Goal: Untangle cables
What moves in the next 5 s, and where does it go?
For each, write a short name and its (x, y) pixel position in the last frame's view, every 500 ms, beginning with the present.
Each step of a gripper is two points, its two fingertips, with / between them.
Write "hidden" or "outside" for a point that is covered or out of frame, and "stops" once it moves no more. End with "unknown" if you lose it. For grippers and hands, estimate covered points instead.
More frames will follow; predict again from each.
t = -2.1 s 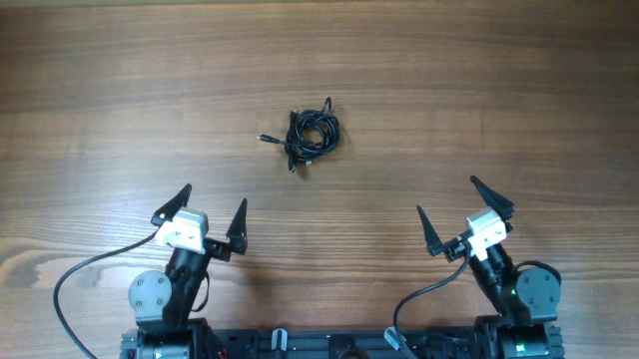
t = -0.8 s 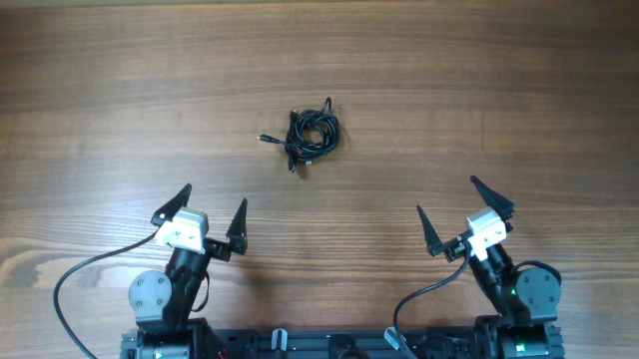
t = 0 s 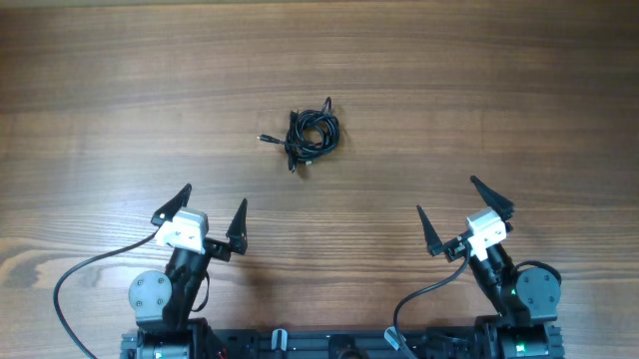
black cable: (310, 135) (310, 135) (310, 135) (310, 135) (310, 135) (310, 135) (313, 129) (311, 80) (328, 80) (333, 85) (350, 116)
long black cable: (312, 135) (312, 135) (312, 135) (312, 135) (312, 135) (312, 135) (313, 132) (310, 85) (329, 86) (332, 90) (346, 121)
thin black cable: (310, 138) (310, 138) (310, 138) (310, 138) (310, 138) (310, 138) (311, 135) (312, 88) (329, 90) (329, 94) (346, 124)
robot's left gripper: (191, 186)/(242, 199) (190, 185)/(241, 199) (180, 140)/(234, 153) (230, 67)/(277, 70) (256, 69)/(295, 63) (296, 116)/(313, 113) (304, 120)/(305, 120) (298, 71)/(299, 71) (331, 60)/(331, 60) outside (249, 47)/(249, 47)
robot's right gripper: (420, 205)/(470, 178) (423, 201)/(475, 175) (434, 147)/(488, 120) (406, 74)/(448, 56) (406, 84)/(439, 86) (411, 85)/(444, 88) (406, 86)/(439, 89) (352, 75)/(375, 80) (337, 89)/(356, 93) (343, 86)/(344, 86) (362, 120)/(362, 120)

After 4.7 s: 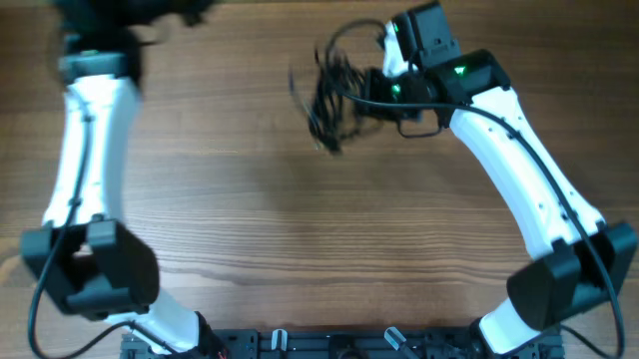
black cable: (333, 98) (360, 128) (369, 139) (369, 137) (337, 116) (329, 77) (313, 61) (309, 60) (307, 62) (296, 76) (293, 86)
long black cable: (332, 103) (356, 133) (363, 143) (363, 141) (332, 152) (325, 125) (309, 136) (308, 144) (308, 148) stops
thin black cable: (329, 107) (357, 135) (366, 145) (366, 143) (329, 157) (316, 137) (305, 144) (315, 154) (322, 160) stops
robot's left gripper: outside (279, 74)/(279, 74) (308, 122)/(323, 116) (339, 129)/(339, 129) (332, 60)/(332, 60) outside outside outside outside outside (245, 63)/(254, 11)
robot's right gripper: (365, 108)/(366, 109) (362, 113)/(372, 114) (398, 91)/(427, 95) (399, 90)/(430, 94) (360, 86)/(381, 84) (340, 91)/(369, 86) (315, 99)/(344, 85) (319, 112)/(339, 106) (301, 89)/(324, 72) (303, 66)/(324, 45) (317, 82)/(318, 82)

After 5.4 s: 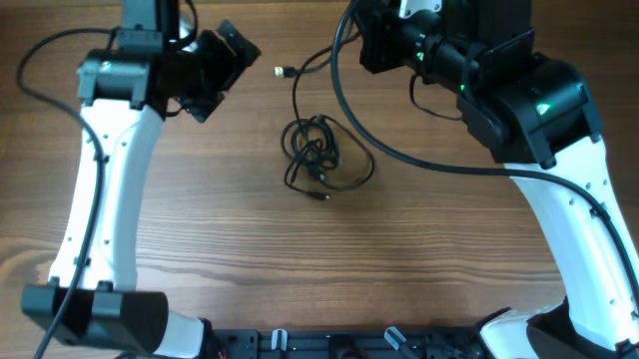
black cable: (312, 80) (298, 85) (278, 61) (335, 30) (493, 63) (623, 101) (617, 117) (613, 127) stops
long black cable: (312, 150) (313, 151) (313, 151) (313, 151) (313, 151) (313, 151) (313, 151) (314, 151) (301, 121) (277, 69) (272, 53)
thin black cable: (327, 160) (321, 163) (321, 163) (321, 163) (321, 163) (321, 163) (321, 163) (323, 163) (314, 136) (303, 134) (321, 234)
robot's left gripper: (225, 93)/(259, 53) (224, 88)/(258, 49) (205, 89)/(234, 45) (206, 89)/(235, 45) (261, 87)/(299, 52) (271, 86)/(311, 53) (266, 136)/(301, 117) (269, 155)/(295, 156) (284, 137)/(284, 137) (253, 40)/(253, 40) (244, 33)/(244, 33)
robot's right gripper: (354, 6)/(355, 5) (325, 34)/(326, 35) outside outside outside outside (488, 13)/(526, 36) (474, 24)/(512, 46) (448, 31)/(482, 46) (355, 38)/(387, 37) (310, 60)/(334, 50)

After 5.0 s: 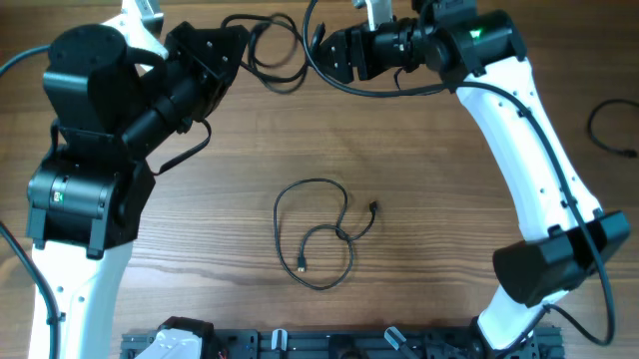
long black cable: (272, 53) (299, 65) (326, 78) (354, 88) (465, 63) (592, 50) (581, 88) (581, 88) (581, 88) (581, 88) hidden
thin black cable: (321, 234) (321, 234) (321, 234) (321, 234) (321, 234) (321, 234) (321, 234) (321, 234) (342, 184) (437, 115) (553, 173)
robot's left gripper: (244, 33)/(244, 33) (283, 58)/(283, 58) (320, 70)/(320, 70) (274, 84)/(283, 75) (253, 105)/(287, 75) (266, 96)/(301, 68) (262, 95)/(298, 67) (166, 102)/(192, 61) (170, 104)/(198, 65) (186, 103)/(217, 66) (188, 106)/(219, 69)
robot's right gripper: (310, 60)/(334, 50) (321, 54)/(348, 45) (337, 69)/(356, 59) (364, 72)/(364, 72) outside outside (520, 32)/(551, 56) (322, 159)/(347, 138) (315, 184)/(320, 177) (455, 61)/(455, 61) outside

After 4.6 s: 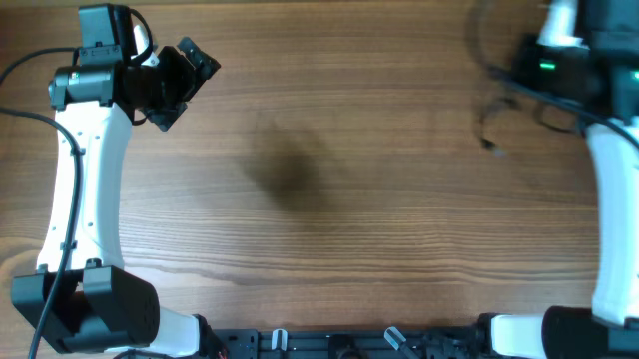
thin black cable: (504, 112) (565, 188) (602, 234) stops
robot's left gripper: (188, 103)/(218, 66) (188, 107)/(219, 70) (194, 108)/(227, 71) (194, 108)/(227, 71) (194, 108)/(227, 71) (194, 108)/(227, 71) (194, 108)/(227, 71) (192, 113)/(233, 88) (203, 159)/(252, 180) (205, 188)/(254, 208) (204, 187)/(254, 208)
robot's right gripper: (528, 64)/(528, 64) outside (516, 81)/(563, 104) (456, 95)/(508, 114) (490, 116)/(556, 114) (455, 183)/(505, 178) stops

